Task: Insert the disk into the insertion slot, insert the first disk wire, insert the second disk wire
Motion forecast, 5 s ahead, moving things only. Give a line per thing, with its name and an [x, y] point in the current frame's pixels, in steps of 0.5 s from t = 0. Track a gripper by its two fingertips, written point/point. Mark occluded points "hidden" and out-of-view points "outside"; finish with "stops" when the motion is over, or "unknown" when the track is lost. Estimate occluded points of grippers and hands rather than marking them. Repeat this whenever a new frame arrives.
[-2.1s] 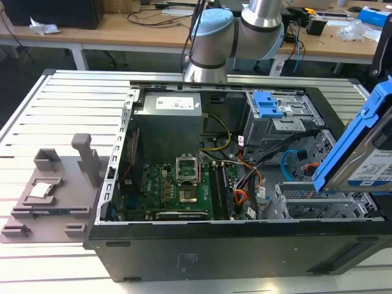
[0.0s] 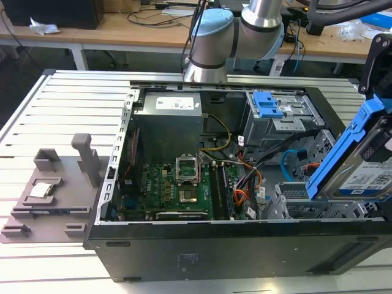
hard disk in blue caddy: [377, 151] [376, 153] [374, 156] [372, 158] [370, 161] [368, 163] [365, 164] [360, 162] [354, 157] [348, 154] [345, 155]
gripper: [358, 140]/[370, 158] [355, 143]/[368, 161] [354, 145]/[366, 163] [352, 148]/[364, 165] [351, 149]/[362, 167] [348, 152]/[359, 170] [346, 153]/[357, 171] [340, 151]/[351, 169] [335, 148]/[345, 165] [330, 142]/[339, 158] [326, 142]/[335, 158]

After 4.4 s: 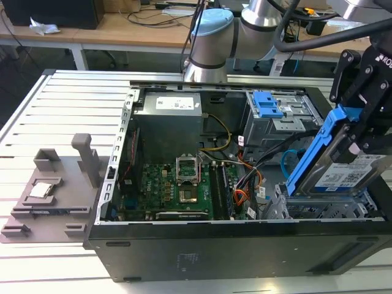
hard disk in blue caddy: [349, 154] [346, 155] [343, 157] [340, 160] [336, 165] [333, 170] [329, 175] [325, 180] [322, 185] [318, 190] [317, 191]
gripper: [330, 142]/[339, 159] [327, 141]/[336, 157] [324, 144]/[333, 160] [321, 148]/[329, 164] [318, 153]/[326, 169] [315, 158]/[322, 174] [312, 162]/[320, 178] [310, 166]/[317, 182] stops

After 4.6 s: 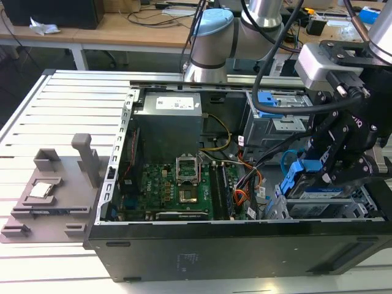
hard disk in blue caddy: [317, 191] [317, 191] [315, 194] [306, 208] stops
gripper: [310, 166]/[317, 183] [309, 164]/[318, 184] [312, 160]/[321, 180] [313, 158]/[322, 177] [315, 165]/[317, 170] [316, 168]/[316, 169] [327, 172]/[327, 172] [328, 172]/[328, 172] [328, 172]/[328, 172] [328, 172]/[328, 172] [326, 167]/[331, 178]

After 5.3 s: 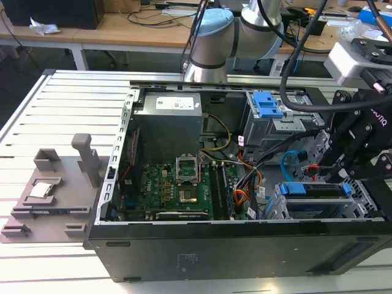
gripper: [325, 165]/[332, 180] [322, 159]/[329, 174] [323, 157]/[330, 172] [325, 158]/[332, 172] [325, 159]/[332, 173] [324, 160]/[331, 174] [324, 161]/[331, 175] [324, 159]/[331, 173] [325, 160]/[332, 173] [323, 163]/[330, 176] [324, 165]/[329, 174]

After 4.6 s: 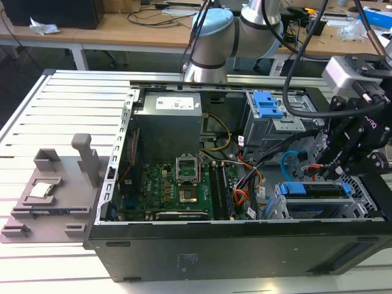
gripper: [323, 163]/[330, 176] [325, 167]/[328, 173] [326, 169]/[327, 173] [329, 175]/[330, 178] [331, 177]/[333, 180] [332, 178]/[333, 181] [332, 179]/[333, 182] [331, 181]/[333, 184] [331, 182]/[333, 186] [331, 182]/[333, 186] [331, 179]/[335, 187]

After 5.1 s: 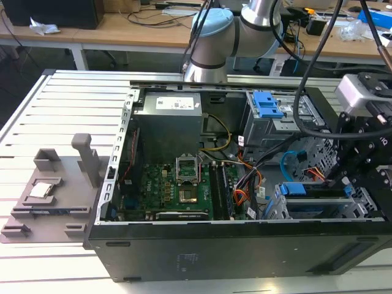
gripper: [333, 177]/[336, 185] [338, 171]/[342, 178] [341, 171]/[341, 171] [339, 171]/[339, 171] [335, 171]/[335, 171] [334, 171]/[334, 171] [334, 171]/[334, 171] [334, 171]/[334, 171] [331, 166]/[336, 177] [323, 157]/[328, 167] [326, 150]/[331, 160]

